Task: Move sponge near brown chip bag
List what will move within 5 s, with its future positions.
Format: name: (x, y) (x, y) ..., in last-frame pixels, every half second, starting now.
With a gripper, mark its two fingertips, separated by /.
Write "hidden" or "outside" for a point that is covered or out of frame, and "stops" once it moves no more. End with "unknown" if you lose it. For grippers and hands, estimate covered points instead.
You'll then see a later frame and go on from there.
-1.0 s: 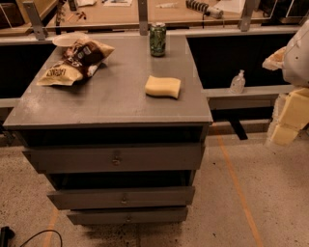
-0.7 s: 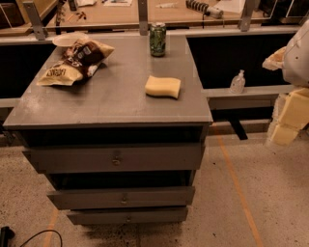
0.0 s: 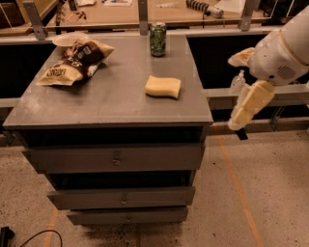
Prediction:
yellow sponge: (163, 87) (163, 87) (163, 87) (163, 87) (163, 87) (163, 87) (160, 88) (153, 88) (141, 84) (127, 78) (118, 76)
robot gripper: (229, 61)/(232, 127) (210, 60)/(213, 115) (203, 62)/(205, 109) (195, 66)/(195, 107) (185, 69)/(183, 104) (176, 72)/(172, 102) (168, 76)/(165, 97) (160, 77)/(158, 93) (149, 75)/(147, 89) (135, 69)/(132, 83) (126, 67)/(123, 81)

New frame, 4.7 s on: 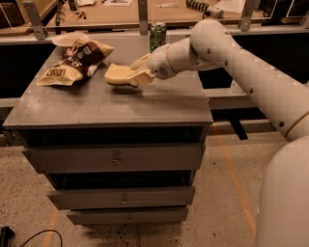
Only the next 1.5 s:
yellow sponge: (122, 76) (116, 76) (113, 77) (111, 78)
robot gripper: (130, 67)/(127, 81) (124, 66)/(121, 81) (128, 59)/(120, 84) (137, 49)/(120, 90)

